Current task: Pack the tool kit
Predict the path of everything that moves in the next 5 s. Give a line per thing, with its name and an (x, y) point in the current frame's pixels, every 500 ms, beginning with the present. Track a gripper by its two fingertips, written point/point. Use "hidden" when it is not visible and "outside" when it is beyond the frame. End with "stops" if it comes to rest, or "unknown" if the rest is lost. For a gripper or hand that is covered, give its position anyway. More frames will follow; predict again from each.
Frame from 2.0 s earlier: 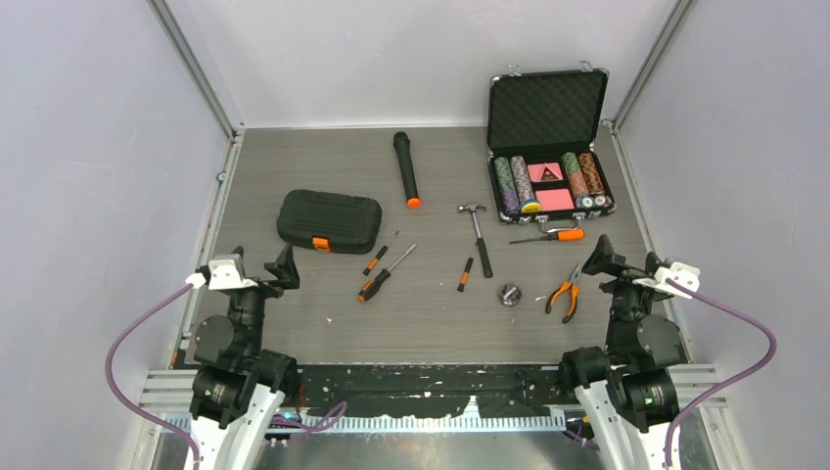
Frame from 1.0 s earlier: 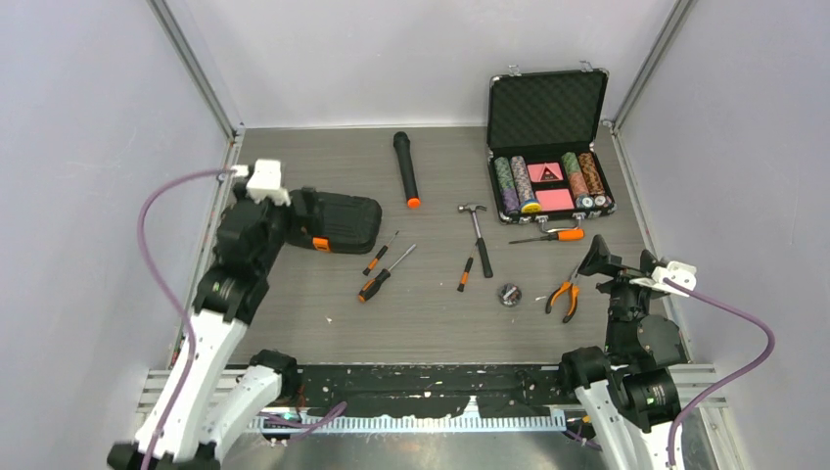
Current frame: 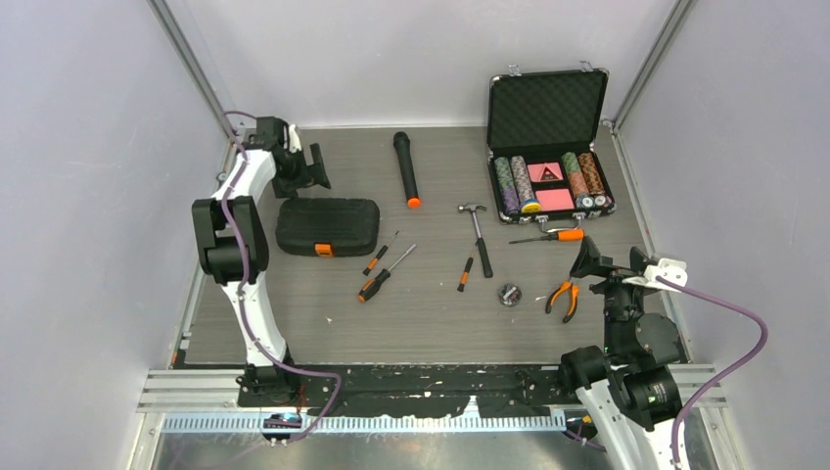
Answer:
black tool case with orange latch: (327, 227) (334, 253) (347, 272) (380, 279) (405, 278) (405, 278) (403, 278) (394, 282) (392, 279) (395, 283) (400, 286)
large black and orange screwdriver: (386, 273) (386, 273) (397, 279) (422, 285) (452, 283) (464, 277) (463, 279) (463, 279) (462, 280) hidden hidden
thin black and orange precision screwdriver: (380, 253) (389, 257) (398, 261) (414, 255) (427, 250) (426, 248) (425, 247) (421, 241) (421, 241) hidden hidden
robot's left gripper: (300, 195)/(330, 185) (300, 239)/(327, 221) (319, 272)/(341, 249) (352, 291)/(373, 271) (377, 292)/(397, 275) (363, 279)/(390, 265) (368, 283)/(388, 274) (362, 284)/(376, 277) (362, 284)/(375, 276) (358, 289)/(378, 276) (355, 299)/(376, 285)
robot's right gripper: (586, 236)/(631, 245) (584, 236)/(630, 245) (574, 240)/(619, 244) (519, 251)/(554, 248) (493, 272)/(520, 271) (457, 271)/(483, 270) (426, 266)/(450, 266) (409, 274)/(432, 275) (400, 271)/(420, 274) (405, 269)/(423, 271) (409, 268)/(430, 260)

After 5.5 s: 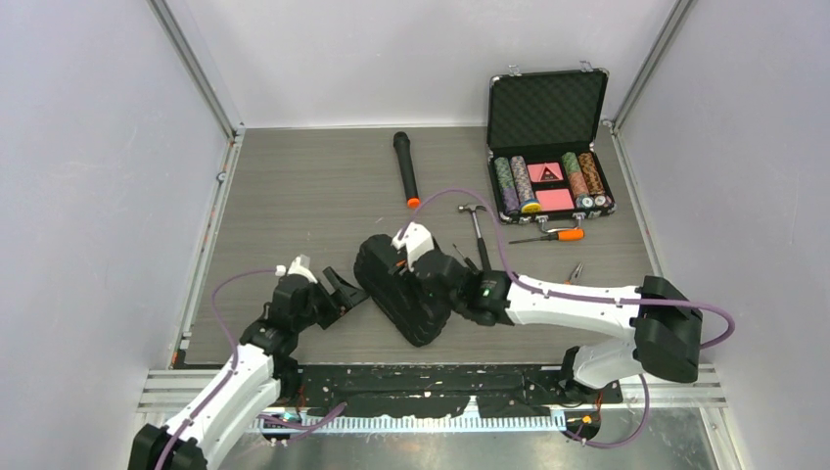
black tool case with orange latch: (403, 290) (400, 290) (397, 290) (397, 292) (396, 294) (396, 295) (393, 295) (387, 297) stops
robot's left gripper: (347, 307)/(365, 292) (343, 303)/(361, 286) (342, 282)/(361, 264) (351, 278)/(368, 261) (357, 277)/(369, 263) (356, 277)/(367, 263) (356, 277)/(367, 263) (355, 271)/(366, 259) (348, 276)/(370, 257) (350, 283)/(372, 265) (360, 275)/(380, 256)
robot's right gripper: (400, 283)/(422, 265) (387, 296)/(406, 273) (387, 295)/(406, 272) (387, 293)/(406, 271) (384, 291)/(409, 266) (384, 269)/(409, 252) (385, 275)/(402, 266) (391, 268)/(394, 267) (390, 274)/(406, 267) (386, 286)/(402, 280) (379, 285)/(400, 277)

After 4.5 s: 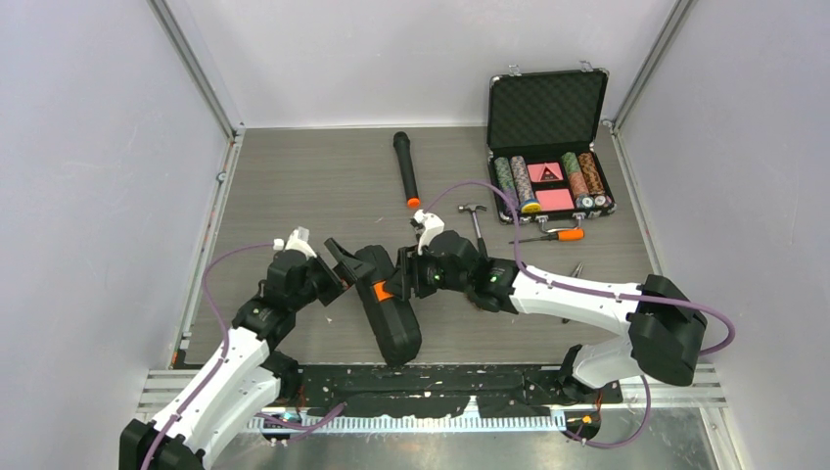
black tool case with orange latch: (386, 304) (385, 296) (387, 291) (389, 286) (390, 281) (390, 279) (381, 282) (383, 288) (397, 291) stops
robot's left gripper: (350, 283)/(372, 265) (361, 273)/(380, 253) (365, 256)/(385, 236) (359, 261)/(380, 244) (368, 255)/(381, 243) (372, 253)/(383, 241) (365, 253)/(375, 243) (363, 258)/(372, 251) (358, 275)/(365, 271) (351, 281)/(379, 272) (359, 293)/(389, 294)
robot's right gripper: (385, 287)/(402, 281) (379, 283)/(400, 276) (380, 258)/(397, 250) (378, 258)/(395, 250) (385, 265)/(400, 259) (383, 267)/(397, 263) (374, 266)/(381, 264) (367, 265)/(369, 264) (383, 255)/(391, 250) (424, 268)/(448, 264) (423, 279)/(445, 277)

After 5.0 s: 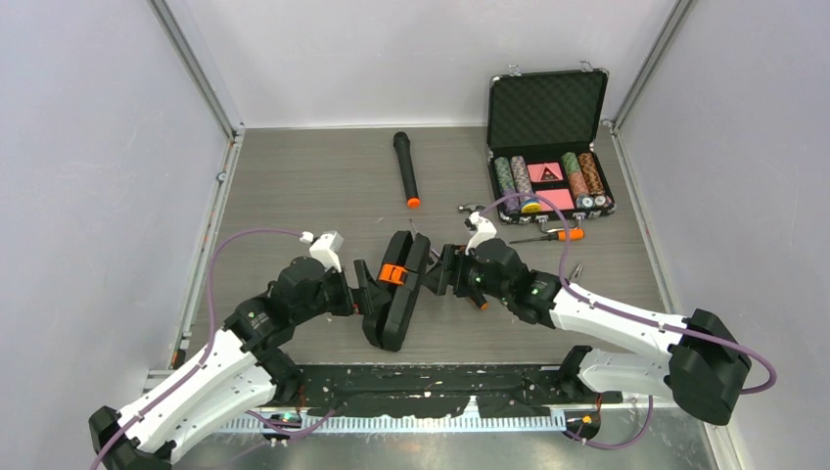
black tool case with orange latch: (396, 291) (393, 290) (392, 289) (390, 289) (389, 288) (387, 284) (386, 281) (381, 280) (373, 282) (365, 285) (357, 300)
robot's left gripper: (359, 293)/(389, 294) (355, 297)/(385, 302) (352, 295)/(377, 300) (361, 301)/(381, 306) (363, 301)/(375, 304) (350, 278)/(362, 283) (353, 288)/(363, 293) (356, 291)/(366, 294) (356, 298)/(366, 300) (335, 291)/(346, 293) (344, 278)/(379, 288)
robot's right gripper: (423, 279)/(445, 278) (412, 271)/(434, 270) (406, 273)/(427, 274) (402, 276)/(422, 277) (387, 276)/(406, 276) (380, 265)/(401, 261) (386, 267)/(403, 251) (391, 263)/(408, 245) (401, 261)/(420, 257) (374, 265)/(387, 264) (370, 269)/(380, 269)

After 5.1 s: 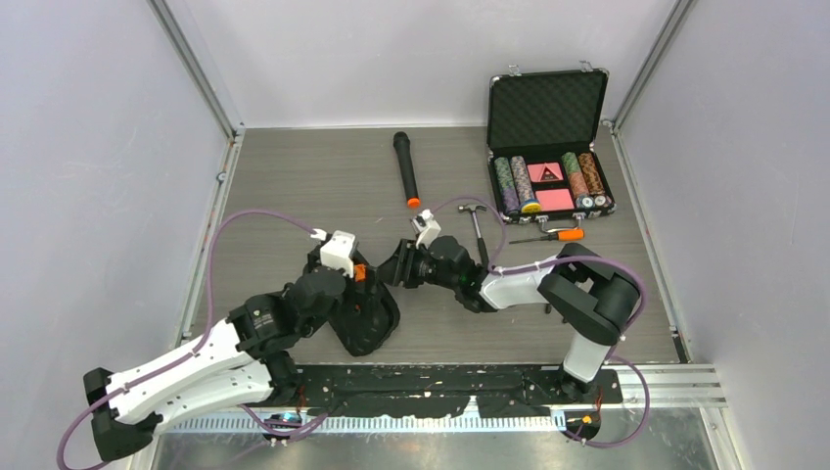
black tool case with orange latch: (355, 302) (357, 308) (357, 308) (358, 305) (369, 298) (381, 292) (380, 296) (379, 296) stops
robot's left gripper: (345, 276)/(382, 287) (324, 282)/(360, 277) (320, 297)/(355, 290) (323, 309)/(355, 296) (352, 295)/(381, 284) (345, 284)/(371, 274) (338, 296)/(364, 286) (343, 306)/(365, 297) (327, 298)/(354, 290) (319, 295)/(348, 288) (336, 275)/(376, 278)
robot's right gripper: (372, 273)/(382, 273) (377, 279)/(387, 277) (384, 280)/(400, 277) (365, 292)/(382, 286) (388, 284)/(408, 280) (385, 273)/(403, 267) (384, 267)/(406, 262) (388, 292)/(413, 290) (382, 290)/(403, 289) (371, 276)/(389, 275) (424, 269)/(439, 267)

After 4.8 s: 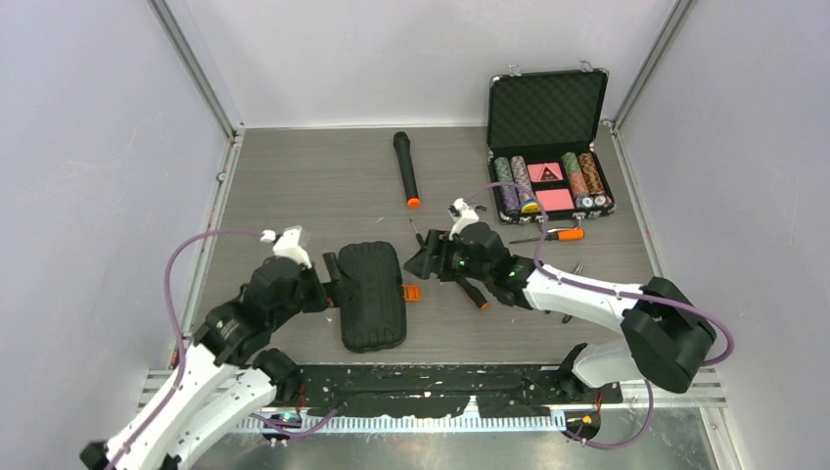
black tool case with orange latch: (372, 296) (372, 296) (372, 296) (375, 294) (379, 293) (383, 291) (386, 292) stops
robot's left gripper: (323, 287)/(358, 283) (340, 277)/(381, 283) (326, 292)/(365, 290) (337, 298)/(361, 286) (351, 292)/(365, 282) (353, 290)/(368, 278) (357, 293)/(372, 281) (358, 293)/(372, 281) (361, 294)/(375, 282) (362, 294)/(377, 281) (362, 293)/(380, 277)
robot's right gripper: (407, 266)/(428, 265) (426, 284)/(438, 282) (414, 286)/(425, 283) (407, 280)/(421, 277) (396, 284)/(412, 283) (398, 278)/(414, 278) stops

